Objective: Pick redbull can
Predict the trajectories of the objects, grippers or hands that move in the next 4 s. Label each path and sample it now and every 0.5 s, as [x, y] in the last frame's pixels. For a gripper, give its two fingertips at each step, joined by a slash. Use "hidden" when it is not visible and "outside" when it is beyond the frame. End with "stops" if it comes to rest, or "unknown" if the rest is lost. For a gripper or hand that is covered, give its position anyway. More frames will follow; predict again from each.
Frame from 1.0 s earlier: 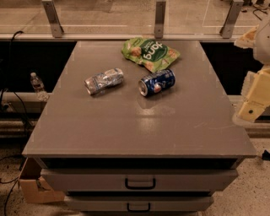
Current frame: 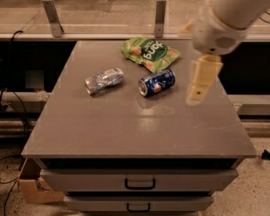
robot gripper: [192, 103]/[180, 34] [153, 95]/[128, 37] [131, 93]/[101, 45] [116, 92]/[85, 52] [114, 92]/[88, 55] [116, 92]/[93, 58] [116, 94]/[94, 62] [112, 94]/[98, 70] [108, 92]/[101, 77]

